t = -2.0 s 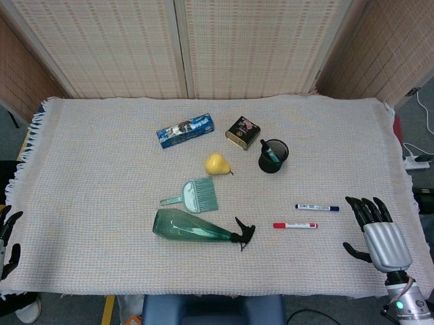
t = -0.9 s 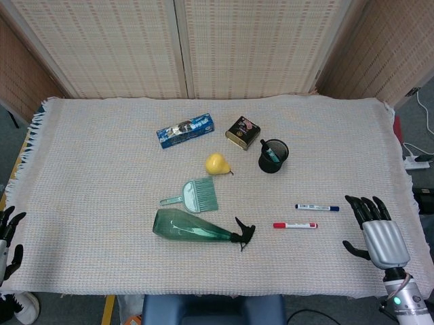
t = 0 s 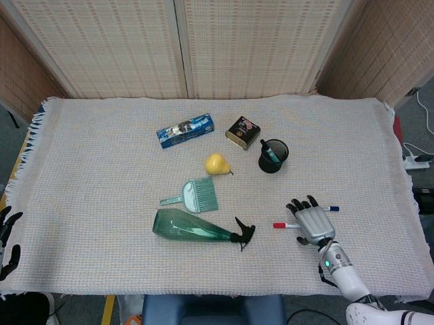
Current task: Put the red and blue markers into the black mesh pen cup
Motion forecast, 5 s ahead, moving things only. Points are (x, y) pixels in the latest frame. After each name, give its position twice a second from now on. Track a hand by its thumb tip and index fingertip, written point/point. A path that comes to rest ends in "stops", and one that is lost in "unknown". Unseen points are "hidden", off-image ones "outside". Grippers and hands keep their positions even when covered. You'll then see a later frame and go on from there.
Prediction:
red-capped marker: (295, 225) (295, 225) (295, 225) (295, 225) (295, 224) (295, 224) (294, 219) (290, 210) (277, 169) (289, 129) (283, 138)
left robot hand: (16, 246)/(22, 213) (15, 246)/(20, 213) (13, 245)/(17, 213) (11, 245)/(15, 212) (9, 245)/(12, 212) (7, 245)/(10, 213) (6, 245)/(9, 213) (5, 246)/(8, 213) (5, 246)/(7, 213) (1, 245)/(3, 212) (0, 245)/(0, 212)
right robot hand: (298, 238)/(287, 206) (288, 234)/(283, 217) (285, 232)/(283, 219) (283, 229)/(283, 220) (282, 227)/(282, 220) (282, 225)/(282, 218) (280, 221)/(281, 214) (274, 213)/(277, 205) (271, 171)/(278, 165) (283, 124)/(292, 118) (277, 132)/(286, 126)

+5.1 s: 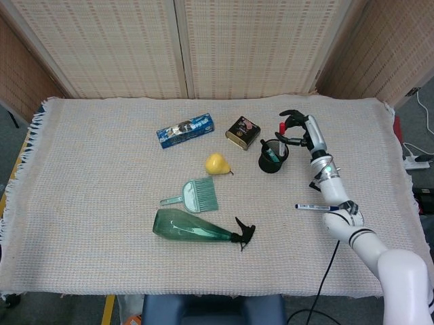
red-capped marker: (282, 139) (277, 144) (275, 147) (271, 149) stops
right robot hand: (276, 133)/(285, 128) (271, 139)/(279, 133) (269, 142)/(275, 133) (274, 146)/(272, 128) (299, 165)/(297, 151) (321, 190)/(321, 181) (327, 209)/(324, 197) (315, 211)/(310, 198) (304, 211)/(300, 200) (301, 210)/(298, 202) (300, 209)/(298, 203)

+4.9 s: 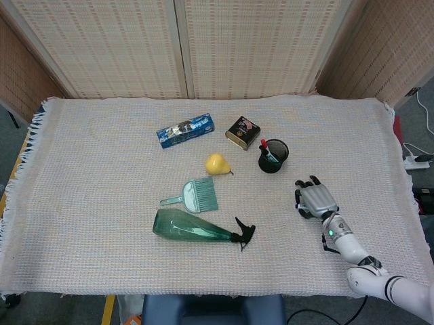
blue-capped marker: (317, 208) (315, 204) (300, 177) (278, 152) (268, 143) (272, 149) (271, 152) (267, 154) stops
left robot hand: (0, 245)/(0, 212) (0, 245)/(0, 212) (0, 245)/(0, 212) (0, 245)/(0, 212) (0, 245)/(0, 212) (0, 245)/(0, 212) (0, 245)/(0, 212) (0, 245)/(0, 212) (3, 245)/(4, 211) (9, 245)/(13, 212) (16, 246)/(21, 214)
right robot hand: (300, 209)/(298, 203) (298, 206)/(297, 199) (285, 178)/(285, 170) (273, 146)/(274, 138) (267, 133)/(268, 127) (268, 140)/(271, 132) (267, 145)/(268, 138) (266, 149)/(271, 120) (286, 178)/(285, 156) (332, 207)/(330, 189) (347, 225)/(348, 210)

